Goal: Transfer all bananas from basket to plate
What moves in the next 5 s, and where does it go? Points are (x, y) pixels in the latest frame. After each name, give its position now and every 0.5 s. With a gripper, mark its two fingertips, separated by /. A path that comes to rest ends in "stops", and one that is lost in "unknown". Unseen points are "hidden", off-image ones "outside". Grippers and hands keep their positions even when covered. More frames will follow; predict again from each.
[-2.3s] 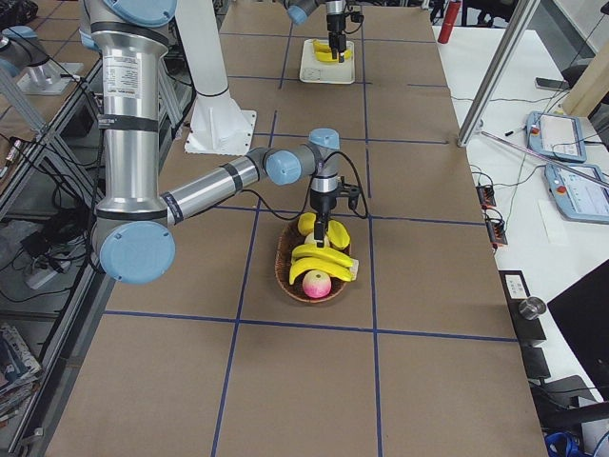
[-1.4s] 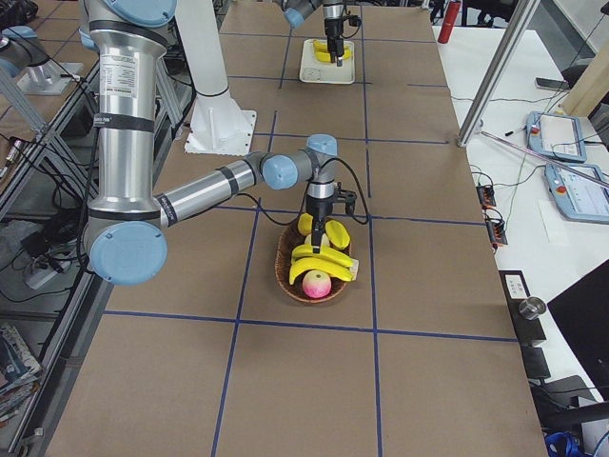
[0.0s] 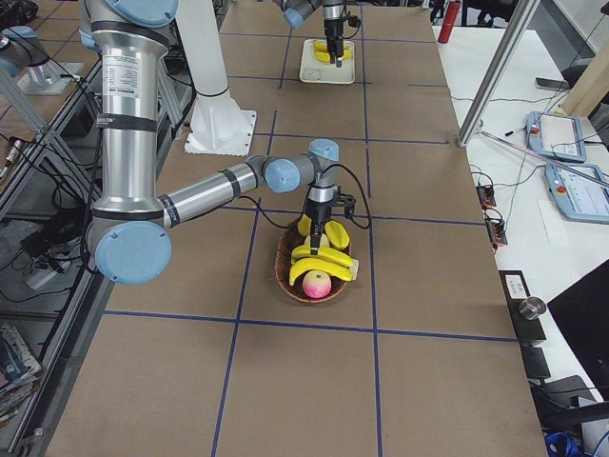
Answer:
straighter yellow banana: (323, 254) (323, 251) (324, 248) (324, 245) (328, 204) (333, 158) (336, 114) (326, 99) (316, 83) (308, 71) (309, 71)
robot's left gripper: (333, 64)/(339, 68) (333, 64)/(339, 68) (334, 64)/(340, 68) (334, 65)/(340, 68) (334, 65)/(340, 69) (335, 65)/(341, 68) (333, 67)/(340, 66) (327, 65)/(335, 59) (320, 68)/(328, 61) (313, 74)/(321, 68) (311, 75)/(318, 70)
robot's right gripper: (315, 243)/(314, 254) (314, 245)/(313, 255) (313, 246)/(312, 254) (315, 237)/(315, 244) (322, 217)/(322, 226) (330, 159)/(330, 168) (327, 107)/(328, 117) (310, 84)/(311, 93) (296, 74)/(297, 84) (294, 68)/(295, 77) (294, 68)/(295, 77)

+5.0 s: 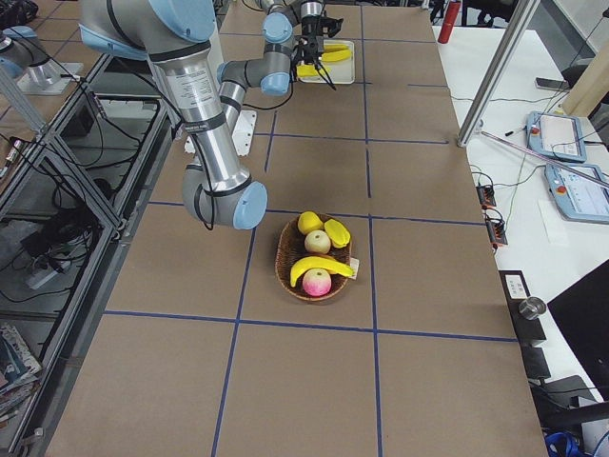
straighter yellow banana: (308, 70) (311, 72) (314, 73) (320, 69) (328, 63) stops
robot's left gripper: (311, 75)/(318, 69) (311, 77)/(313, 75) (312, 79)/(315, 77) (330, 74)/(333, 74) (336, 63)/(338, 66) (338, 60)/(341, 64) (338, 59)/(341, 63) (337, 52)/(343, 64) (334, 50)/(339, 60) stops
robot's right gripper: (294, 68)/(295, 77) (294, 65)/(295, 78) (293, 58)/(296, 82) (296, 58)/(298, 83) (301, 61)/(303, 85) (306, 65)/(307, 89) (308, 69)/(309, 93) (311, 79)/(310, 103) (312, 117)/(308, 139) (312, 168)/(310, 187) (317, 210)/(321, 225)

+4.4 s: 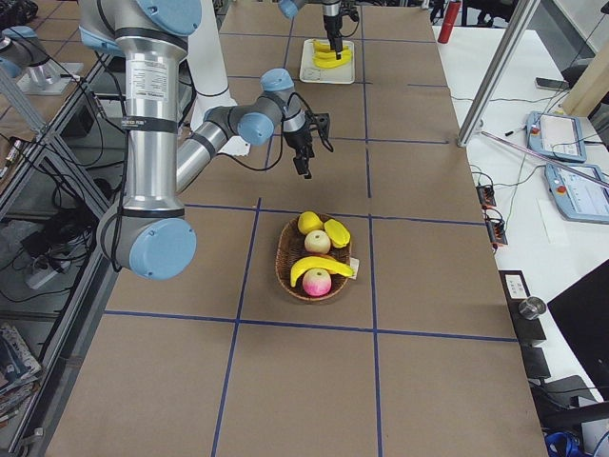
curved yellow banana: (321, 267) (321, 267) (321, 267) (320, 267) (319, 267) (319, 267) (319, 262) (319, 258) (323, 221) (328, 167) (329, 123)
robot's left gripper: (333, 51)/(339, 60) (332, 53)/(338, 61) (328, 59)/(333, 65) (323, 64)/(328, 71) (321, 66)/(326, 73) (320, 67)/(325, 74) (320, 67)/(325, 74) (320, 67)/(325, 74) (320, 67)/(325, 74) (321, 68)/(326, 73) (322, 70)/(329, 69)
robot's right gripper: (312, 158)/(309, 177) (316, 201)/(319, 216) (317, 235)/(322, 249) (313, 251)/(318, 266) (311, 257)/(315, 270) (307, 260)/(312, 272) (308, 262)/(311, 270) (308, 258)/(310, 264) (309, 225)/(312, 231) (320, 162)/(322, 171) (317, 109)/(318, 120)

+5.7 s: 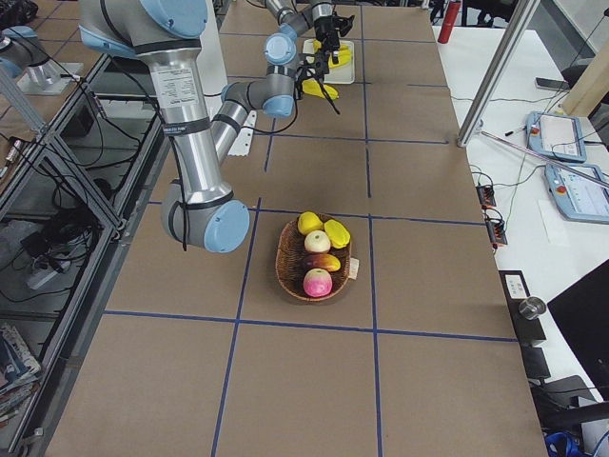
curved yellow banana: (318, 89) (314, 84) (310, 79) (309, 77) (309, 78) (309, 78) (313, 77) (320, 74) (326, 72) stops
robot's left gripper: (328, 74)/(336, 65) (325, 75)/(333, 64) (311, 81)/(319, 70) (303, 86)/(310, 75) (303, 86)/(305, 82) (304, 87)/(306, 83) (324, 88)/(326, 86) (335, 77)/(337, 77) (329, 67)/(332, 70) (329, 67)/(332, 71) (330, 62)/(334, 70)
robot's right gripper: (301, 82)/(302, 94) (293, 71)/(295, 83) (292, 69)/(294, 81) (292, 69)/(293, 80) (292, 68)/(293, 82) (290, 59)/(293, 84) (289, 68)/(291, 93) (310, 99)/(309, 124) (327, 131)/(330, 153) (335, 142)/(340, 165) (336, 143)/(341, 165)

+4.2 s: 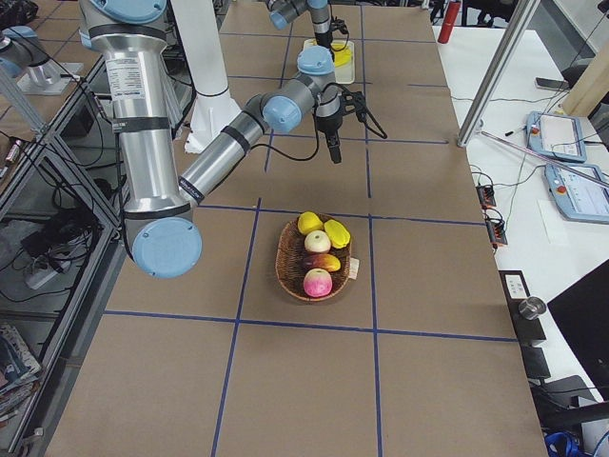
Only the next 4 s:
robot's left gripper: (329, 66)/(331, 69) (331, 67)/(333, 72) (332, 51)/(336, 62) (343, 16)/(344, 27) outside outside outside stops
robot's right gripper: (333, 140)/(338, 162) (335, 142)/(340, 165) (337, 147)/(341, 170) (345, 179)/(350, 204) (350, 241)/(358, 272) (346, 264)/(351, 298) (338, 276)/(341, 310) (336, 287)/(336, 323) (335, 290)/(336, 326)

